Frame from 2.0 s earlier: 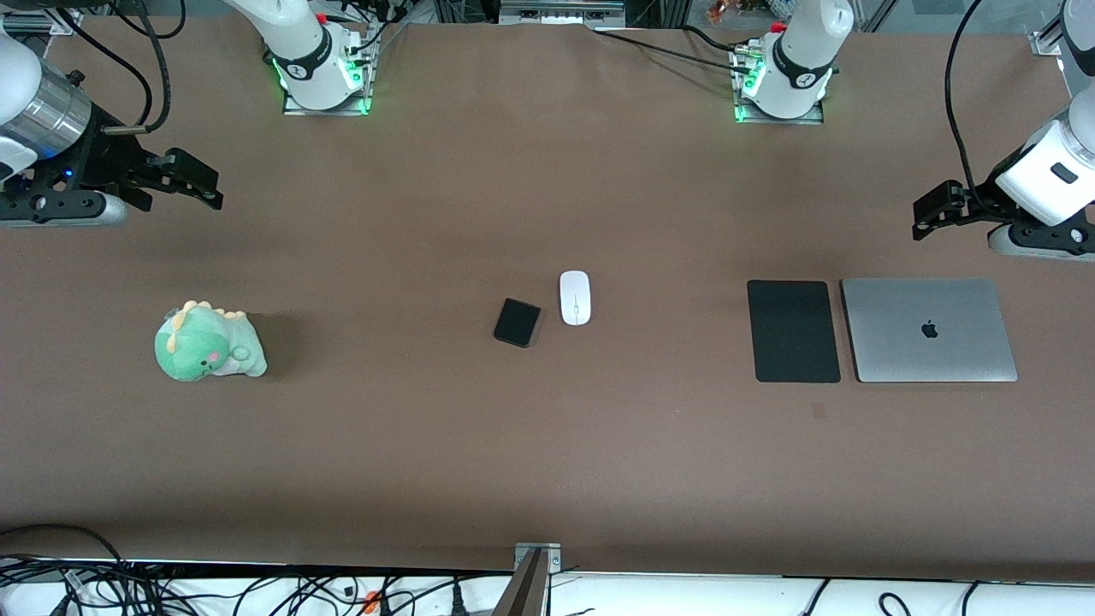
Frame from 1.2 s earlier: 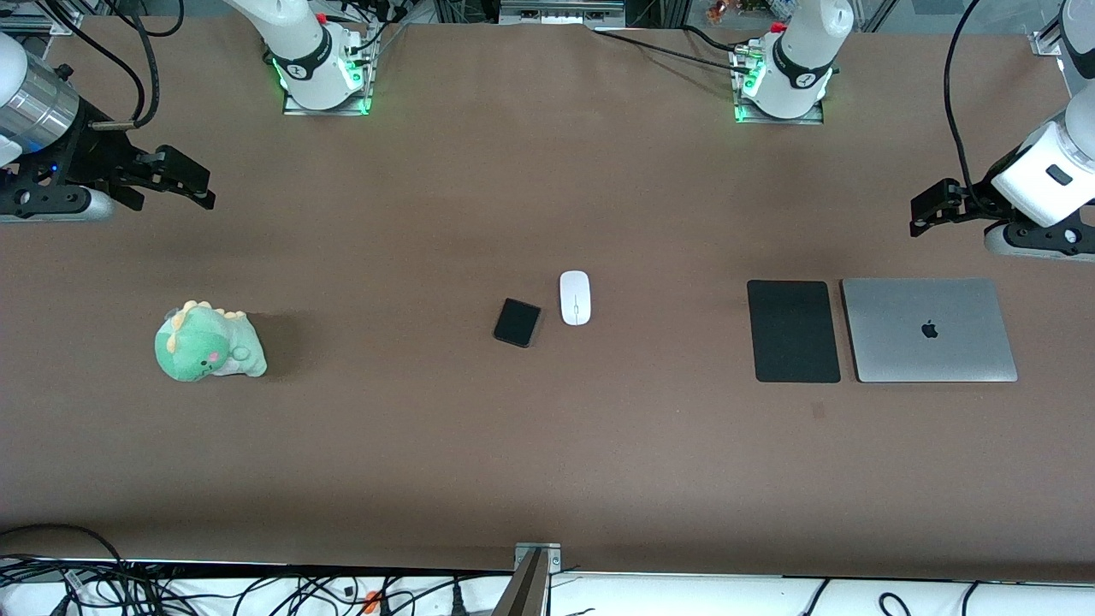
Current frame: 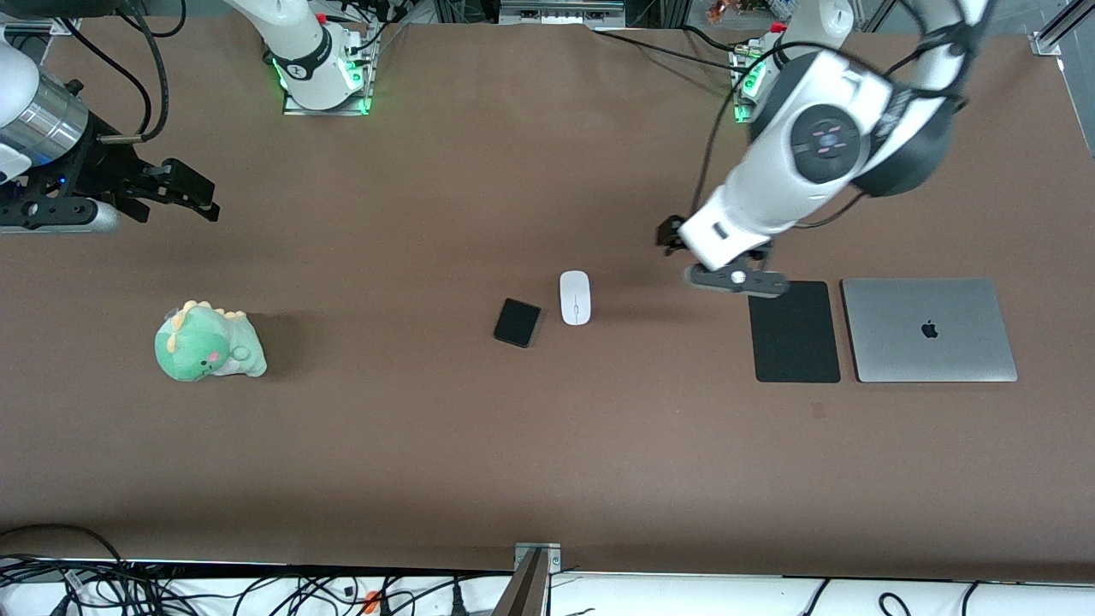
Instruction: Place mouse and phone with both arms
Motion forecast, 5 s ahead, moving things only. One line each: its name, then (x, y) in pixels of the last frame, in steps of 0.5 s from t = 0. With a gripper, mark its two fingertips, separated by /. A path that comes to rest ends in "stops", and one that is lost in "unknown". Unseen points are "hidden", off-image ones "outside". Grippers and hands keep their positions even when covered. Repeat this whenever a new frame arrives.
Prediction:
white computer mouse: (575, 298) (575, 298) (575, 298) (575, 298) (584, 303) (624, 310) hidden (819, 337) (804, 333) stops
robot's left gripper: (668, 249)/(723, 256) (570, 281)/(617, 281) (553, 296)/(597, 297) (546, 297)/(588, 298) (558, 307)/(586, 307) (606, 312)/(638, 311) (749, 338)/(785, 338) (804, 342)/(837, 345) (785, 335)/(814, 338) (781, 337)/(813, 340) (799, 335)/(847, 340)
robot's right gripper: (150, 217)/(214, 216) (151, 218)/(214, 217) (153, 223)/(217, 222) (153, 223)/(217, 223) (153, 223)/(217, 223) (171, 234)/(233, 234) (283, 280)/(338, 289) (412, 303)/(459, 319) (472, 309)/(513, 327) (494, 304)/(534, 319) (497, 306)/(538, 319)

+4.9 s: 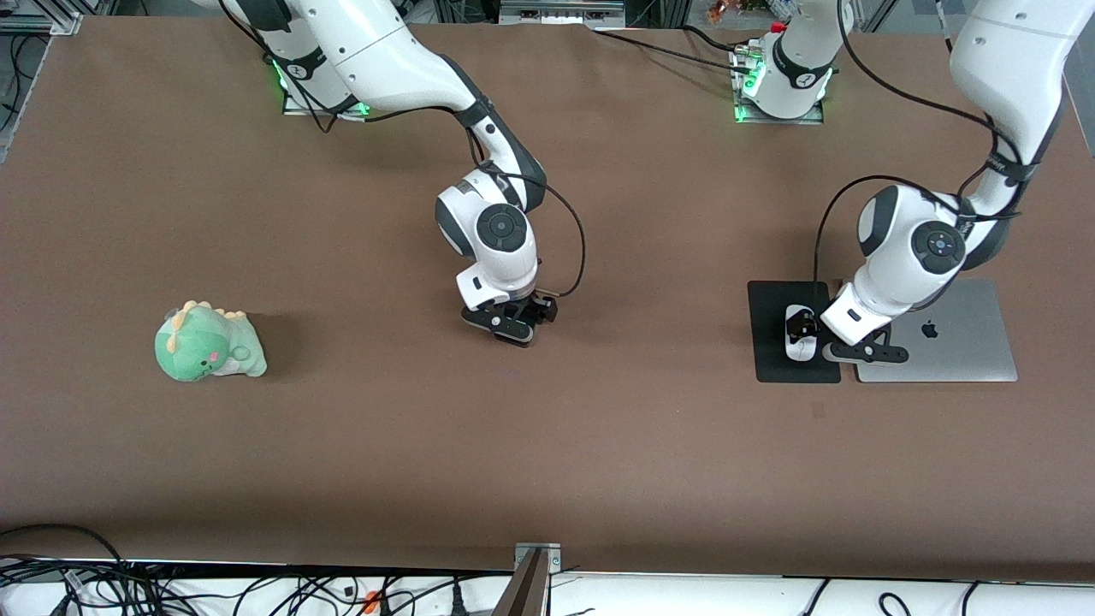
black folded phone: (517, 322) (516, 322) (512, 325) (491, 334) (414, 344) (350, 351) (328, 349) stops
robot's left gripper: (792, 339)/(837, 343) (838, 309)/(897, 314) (906, 262)/(976, 267) (955, 236)/(1029, 237) (937, 224)/(1010, 226) (936, 222)/(1009, 225) (923, 221)/(996, 225) stops
robot's right gripper: (498, 305)/(539, 318) (496, 308)/(537, 321) (499, 312)/(534, 323) (472, 327)/(507, 337) (393, 329)/(434, 332) (328, 340)/(368, 338) (310, 341)/(347, 339) (308, 340)/(344, 340) (305, 342)/(341, 343) (293, 344)/(337, 345) (260, 326)/(310, 327)

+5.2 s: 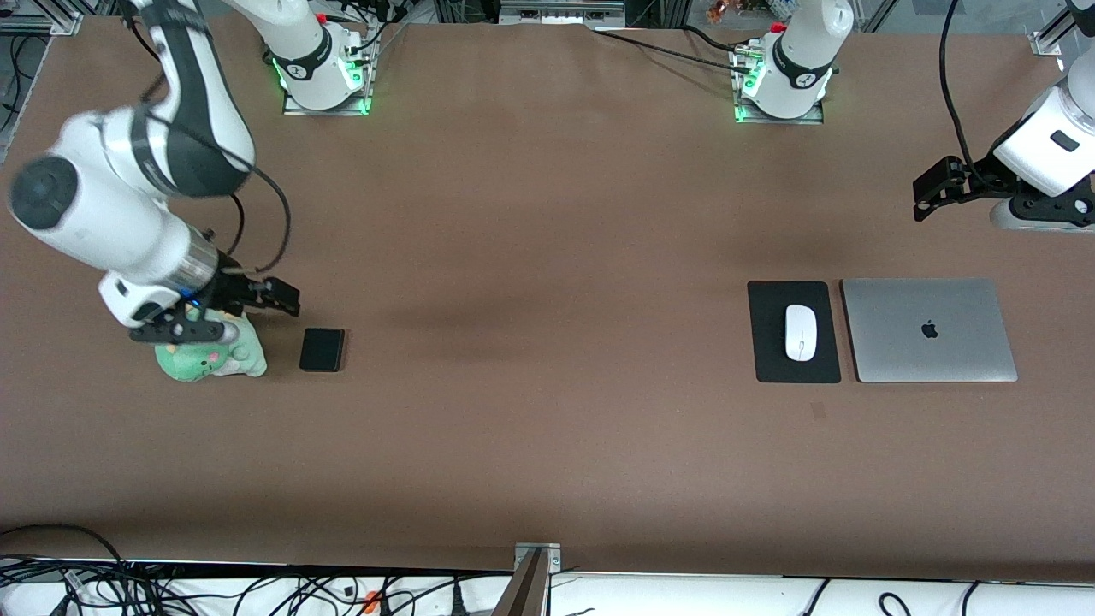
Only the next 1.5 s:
robot's right gripper: (241, 310)/(294, 310) (171, 240)/(228, 238) (127, 183)/(191, 179) (131, 174)/(198, 170)

